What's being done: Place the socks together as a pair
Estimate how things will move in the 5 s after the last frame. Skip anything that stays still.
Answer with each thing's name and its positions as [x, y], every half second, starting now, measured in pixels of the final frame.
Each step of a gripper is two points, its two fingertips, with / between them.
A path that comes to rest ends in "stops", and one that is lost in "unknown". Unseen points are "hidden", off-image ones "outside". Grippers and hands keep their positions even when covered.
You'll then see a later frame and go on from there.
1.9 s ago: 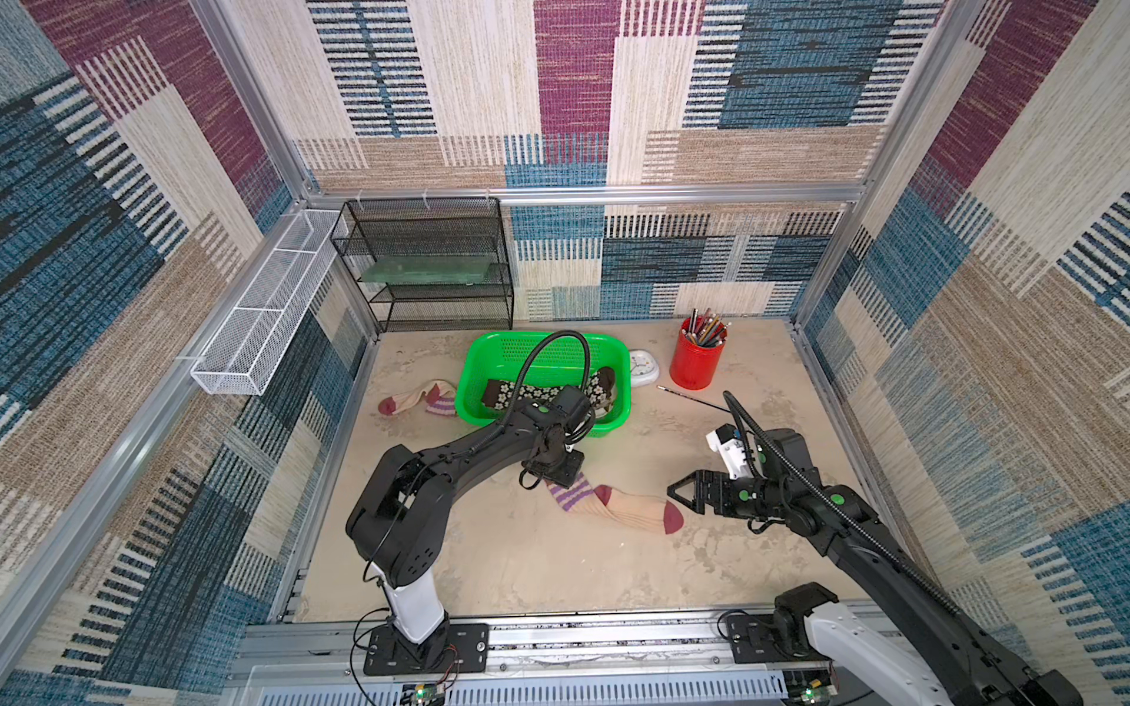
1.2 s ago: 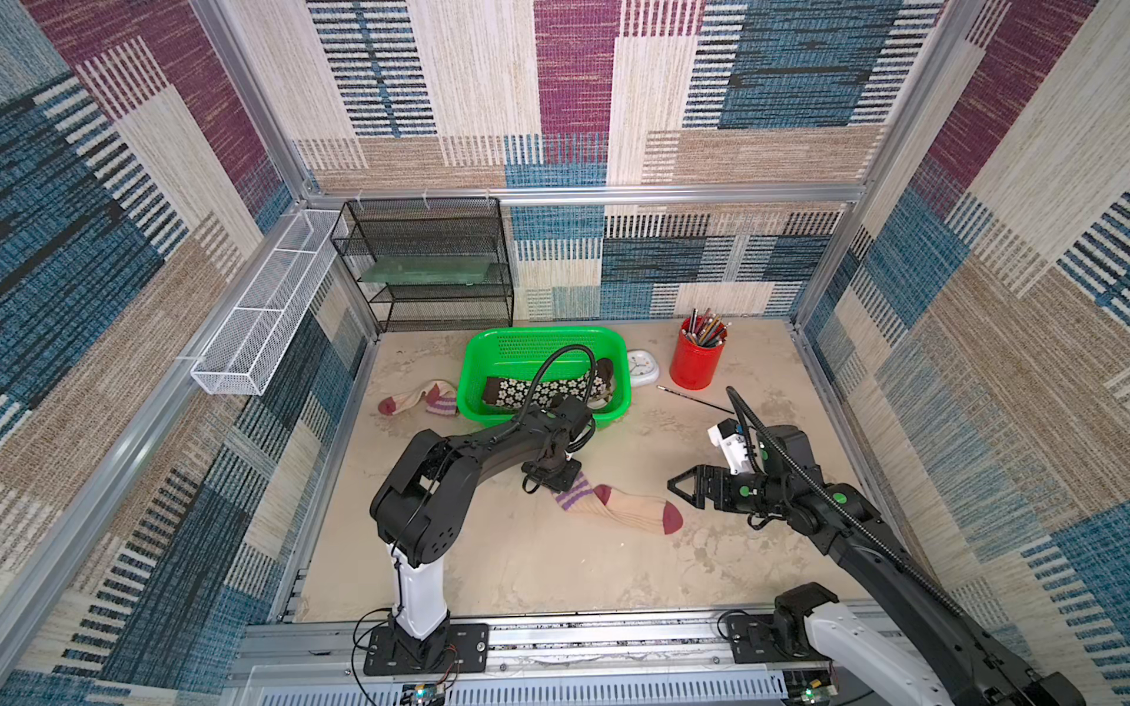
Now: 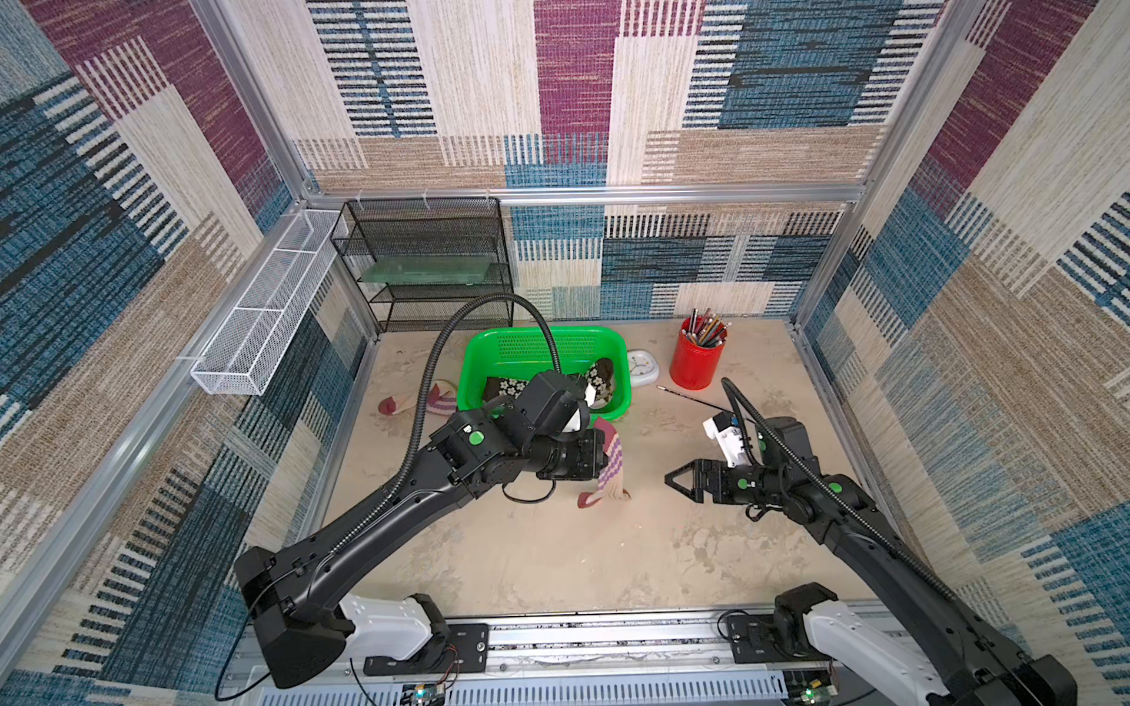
beige sock with purple stripes: [607, 468] [634, 494] [609, 501] [586, 514] [568, 519] [566, 522] [580, 524] stops
robot's left gripper: [607, 461]/[608, 461] [641, 476]/[641, 476] [575, 468]/[576, 468] [540, 485]/[541, 484] [501, 515]/[509, 510] [465, 504]/[506, 478] [416, 470]/[451, 439] [426, 430]/[444, 412] [438, 416]/[449, 405] [443, 410]/[444, 409] [440, 412]/[441, 411]
robot's right gripper: [666, 479]/[694, 481] [680, 461]/[707, 462] [668, 481]/[694, 485] [639, 510]/[660, 513] [619, 510]/[626, 511] [637, 518]/[643, 519] [653, 520]/[668, 522] [633, 488]/[669, 489] [642, 488]/[675, 492] [647, 488]/[680, 494] [638, 483]/[670, 486]

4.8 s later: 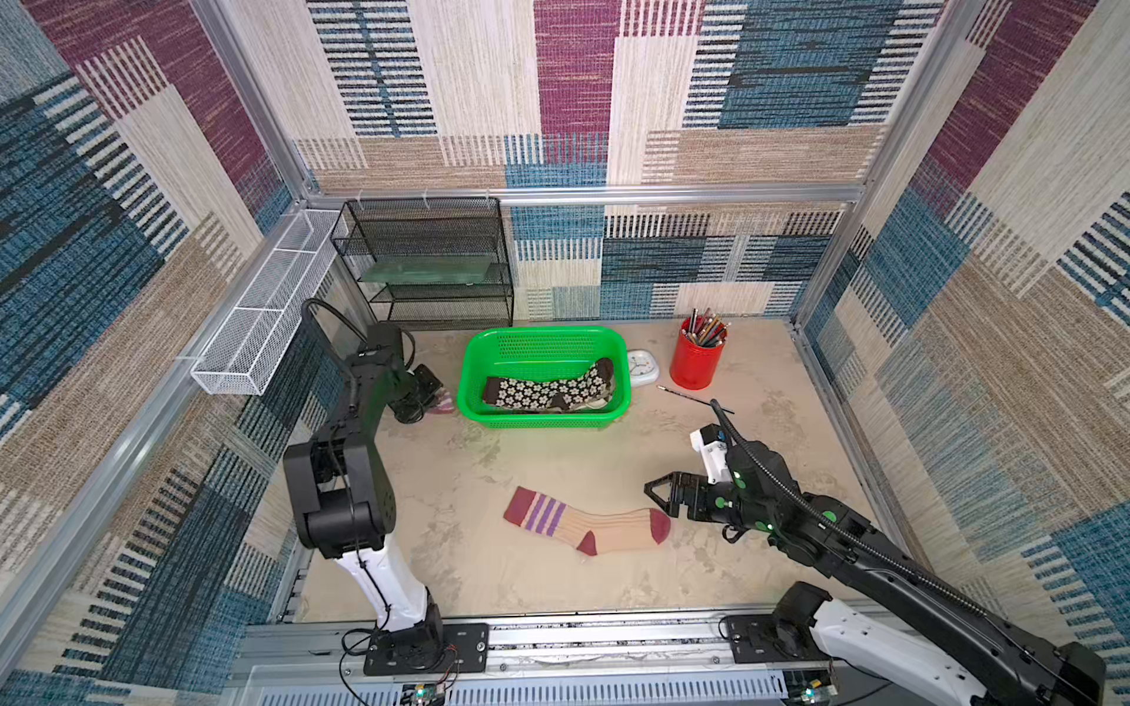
beige sock with purple stripes: [424, 401] [454, 437] [485, 448] [517, 457] [544, 465] [547, 468] [547, 468] [551, 473] [583, 467] [597, 470] [599, 473]
robot's left gripper: [437, 402]/[438, 402] [457, 437]/[457, 437] [521, 456]/[521, 455] [546, 464]/[546, 463] [549, 467]/[550, 466] [550, 468]/[550, 467] [551, 466]/[551, 465] [553, 467]/[554, 466] [517, 448]/[550, 432] [556, 465]/[596, 491] [556, 448]/[590, 475]
robot's right gripper: [646, 488]/[679, 492] [608, 482]/[636, 480] [583, 508]/[598, 486] [566, 492]/[576, 473] [563, 484]/[570, 470] [563, 491]/[570, 479] [560, 486]/[566, 477] [559, 486]/[560, 485] [578, 453]/[579, 453] stops

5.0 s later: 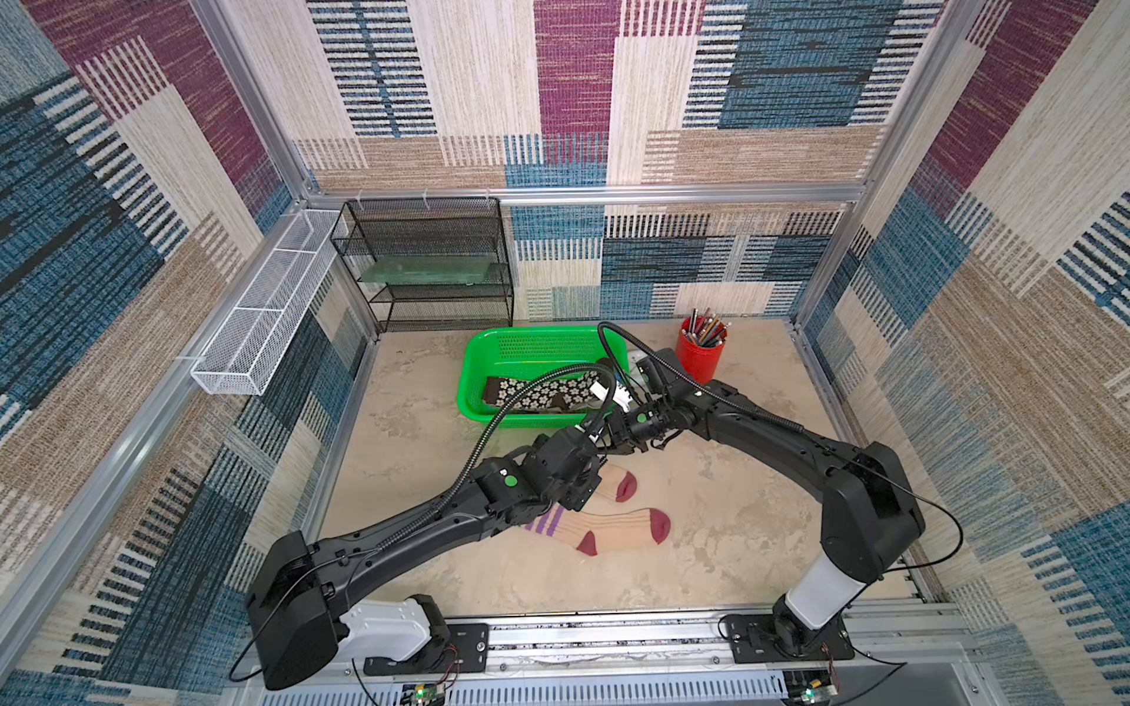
beige sock with purple stripes: [599, 473] [602, 477] [600, 477] [599, 473] [588, 450] [561, 468] [582, 490] [590, 476] [608, 466] stops
robot's left gripper: [555, 448]/[589, 474] [572, 458]/[573, 458] [585, 465]/[585, 466] [595, 457]/[596, 457] [598, 433]/[599, 432] [581, 443]/[582, 443] [600, 461]/[601, 460] [629, 416]/[629, 415] [630, 424]/[651, 398] [601, 390]/[635, 360] [506, 411]/[545, 388]
robot's right gripper: [583, 450]/[583, 450] [580, 453]/[580, 453] [587, 441]/[601, 450] [622, 468]/[642, 468] [631, 469]/[651, 465] [629, 481]/[645, 474] [633, 497]/[648, 487] [640, 502]/[657, 494] [629, 522]/[650, 518] [602, 517]/[628, 516] [597, 505]/[618, 504]

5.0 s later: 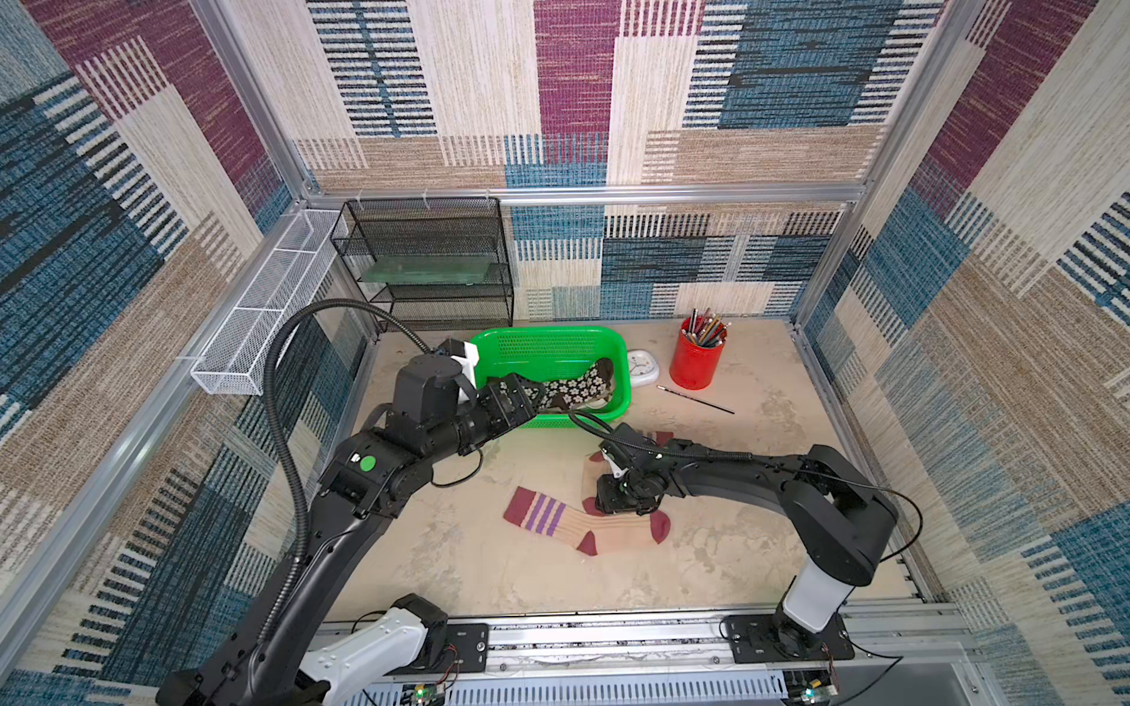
beige sock with purple stripes: [616, 468] [620, 462] [581, 473] [532, 495] [565, 535] [596, 548] [614, 541] [616, 540] [616, 540] [616, 537] [614, 523]
robot's left gripper: [506, 411]/[545, 388] [472, 436]/[512, 412] [459, 453]/[497, 427] [437, 459]/[476, 431] [435, 466]/[476, 439] [487, 501]/[530, 481] [522, 503]/[549, 496] [555, 511]/[578, 511] [555, 519]/[574, 519] [564, 516]/[565, 516] [557, 505]/[558, 505]
robot's right gripper: [597, 505]/[618, 504] [600, 472]/[602, 471] [579, 471]/[580, 470] [525, 479]/[526, 478] [583, 558]/[584, 556] [648, 573]/[650, 571] [683, 552]/[685, 552] [682, 549]/[684, 549] [682, 549]/[684, 548] [680, 547]/[682, 546] [677, 520]/[679, 520]

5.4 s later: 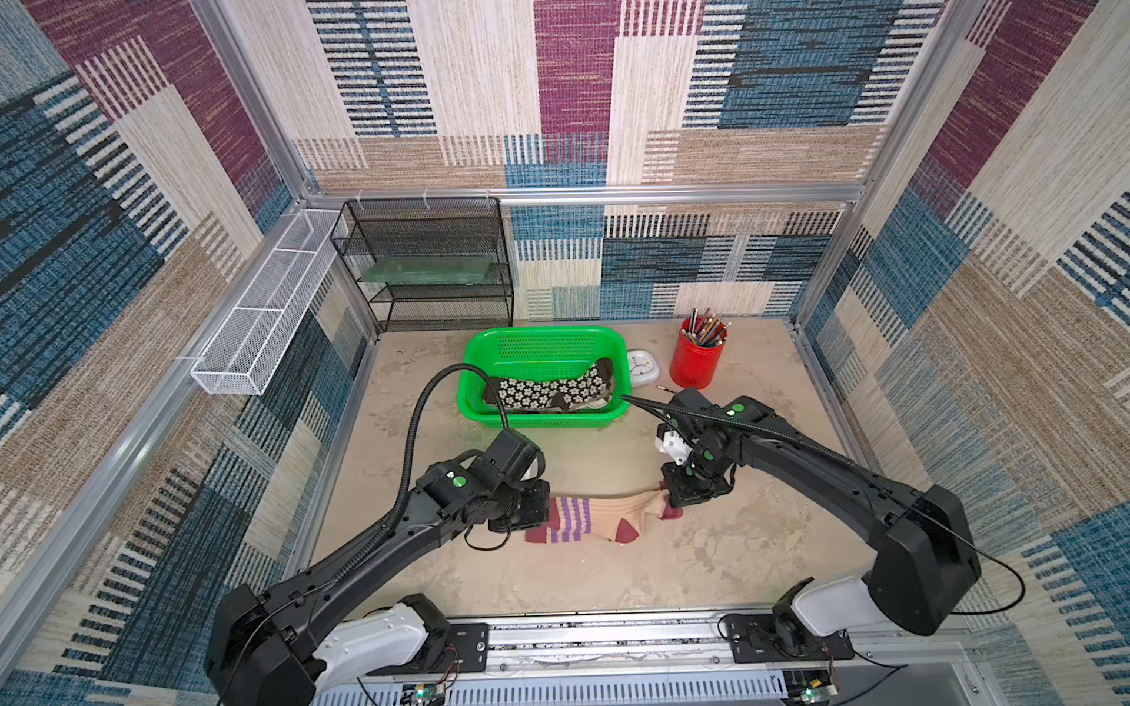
beige sock with purple stripes: [602, 519] [602, 519] [603, 519] [606, 521] [606, 521] [607, 519] [588, 439] [566, 407] [547, 381] stops
beige sock with purple stripes: [607, 517] [609, 517] [609, 517] [607, 517] [607, 517] [609, 517] [588, 438] [566, 405] [547, 379] stops
robot's left gripper: [547, 514]/[548, 514] [546, 518]/[547, 518] [528, 518]/[559, 513] [508, 532]/[552, 521] [519, 537]/[548, 531] [548, 520]/[550, 519] [524, 428]/[526, 427] [501, 363]/[503, 363] [463, 354]/[505, 340] [427, 429]/[471, 411] [412, 452]/[456, 442]
robot's right gripper: [672, 505]/[674, 505] [669, 496]/[673, 495] [670, 479]/[697, 472] [669, 493]/[698, 492] [668, 505]/[695, 506] [668, 500]/[669, 501] [649, 437]/[651, 437] [596, 357]/[598, 357] [603, 349]/[632, 356] [717, 417]/[759, 425] [754, 435]/[798, 448]

